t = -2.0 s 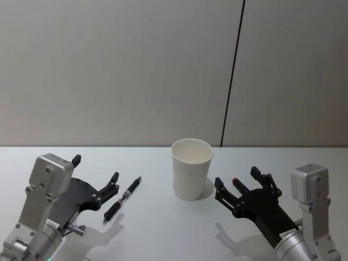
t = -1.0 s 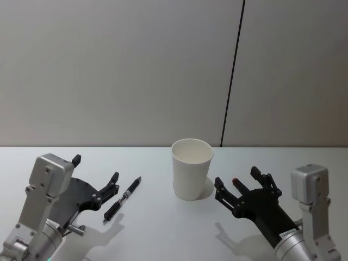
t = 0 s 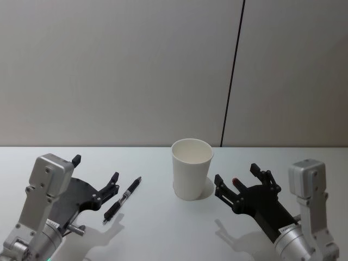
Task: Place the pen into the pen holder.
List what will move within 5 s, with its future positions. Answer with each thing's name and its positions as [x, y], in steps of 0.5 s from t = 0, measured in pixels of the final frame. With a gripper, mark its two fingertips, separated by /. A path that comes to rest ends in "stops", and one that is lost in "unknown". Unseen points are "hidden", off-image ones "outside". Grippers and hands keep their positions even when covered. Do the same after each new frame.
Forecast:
robot's right gripper: [218, 176]/[253, 165] [228, 169]/[262, 158] [239, 165]/[272, 157] [238, 168]/[271, 160] [235, 174]/[266, 166] [232, 180]/[264, 171] [229, 188]/[260, 180] [228, 192]/[259, 184] [232, 191]/[252, 186] [240, 191]/[246, 189] [240, 191]/[246, 189]

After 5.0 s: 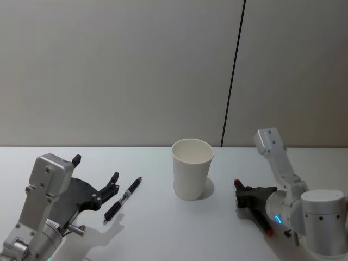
black marker with red ends: [253, 207] [252, 206] [246, 185] [247, 160] [249, 137] [241, 125] [220, 109] [199, 99] [188, 101] [187, 111] [187, 120]
robot's right gripper: [240, 191]/[246, 189] [238, 188]/[245, 186] [234, 164]/[241, 163] [238, 136]/[245, 135] [245, 111]/[252, 111] [236, 100]/[243, 100] [213, 81]/[221, 80] [186, 72]/[194, 70] [176, 76]/[184, 74] [175, 87]/[183, 84] [175, 99]/[182, 96]

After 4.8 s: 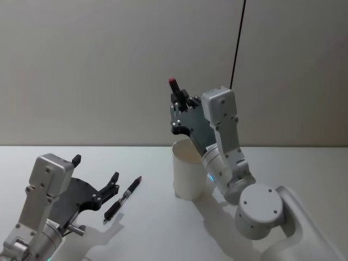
black marker with red ends: [186, 118] [187, 124] [189, 130] [191, 136] [194, 152] [194, 162] stops
white paper cup: [192, 169] [192, 169] [192, 169] [193, 170] [198, 171] stops
robot's right gripper: [175, 94]/[182, 92] [176, 102]/[184, 99] [178, 105]/[185, 103] [180, 113]/[187, 110] [179, 117]/[191, 112] [172, 120]/[199, 110] [174, 106]/[209, 94] [200, 83]/[236, 75] [225, 121]/[259, 111] [236, 146]/[269, 134] [239, 153]/[272, 141]

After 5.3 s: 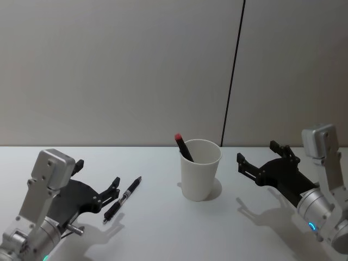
robot's left gripper: [81, 161]/[115, 179] [80, 168]/[112, 183] [88, 172]/[118, 186] [96, 177]/[125, 191] [100, 180]/[129, 194] [103, 183]/[131, 196] [106, 185]/[134, 198] [108, 186]/[136, 199] [109, 188]/[136, 202] [110, 189]/[136, 203] [111, 190]/[135, 203]

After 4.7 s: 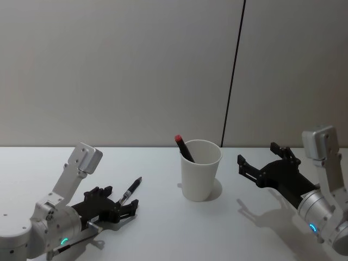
robot's left gripper: [110, 189]/[135, 203] [112, 190]/[134, 202] [113, 191]/[133, 202] [114, 192]/[132, 201] [115, 192]/[130, 200] [117, 193]/[128, 200] [118, 194]/[127, 199] [119, 195]/[125, 199] [119, 196]/[124, 198] [119, 196]/[124, 198] [115, 192]/[120, 195]

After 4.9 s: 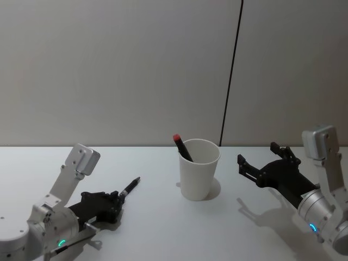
black ballpoint pen: [119, 198] [117, 181] [115, 164] [126, 136] [140, 114] [151, 106] [153, 109] [149, 113] [147, 116] [145, 118] [144, 119]
robot's left gripper: [116, 194]/[121, 196] [113, 185]/[118, 188] [111, 162]/[116, 165] [119, 129]/[124, 132] [140, 104]/[145, 109] [149, 100]/[154, 104] [149, 103]/[155, 107] [145, 108]/[151, 113] [143, 111]/[149, 115] [142, 112]/[147, 117] [140, 114]/[146, 118]
robot's right gripper: [241, 156]/[273, 144] [241, 156]/[273, 144] [241, 156]/[273, 143] [238, 155]/[270, 142] [231, 144]/[261, 134] [230, 121]/[257, 117] [234, 92]/[256, 96] [225, 91]/[244, 98] [202, 98]/[220, 110] [183, 99]/[200, 113] [171, 100]/[188, 115]

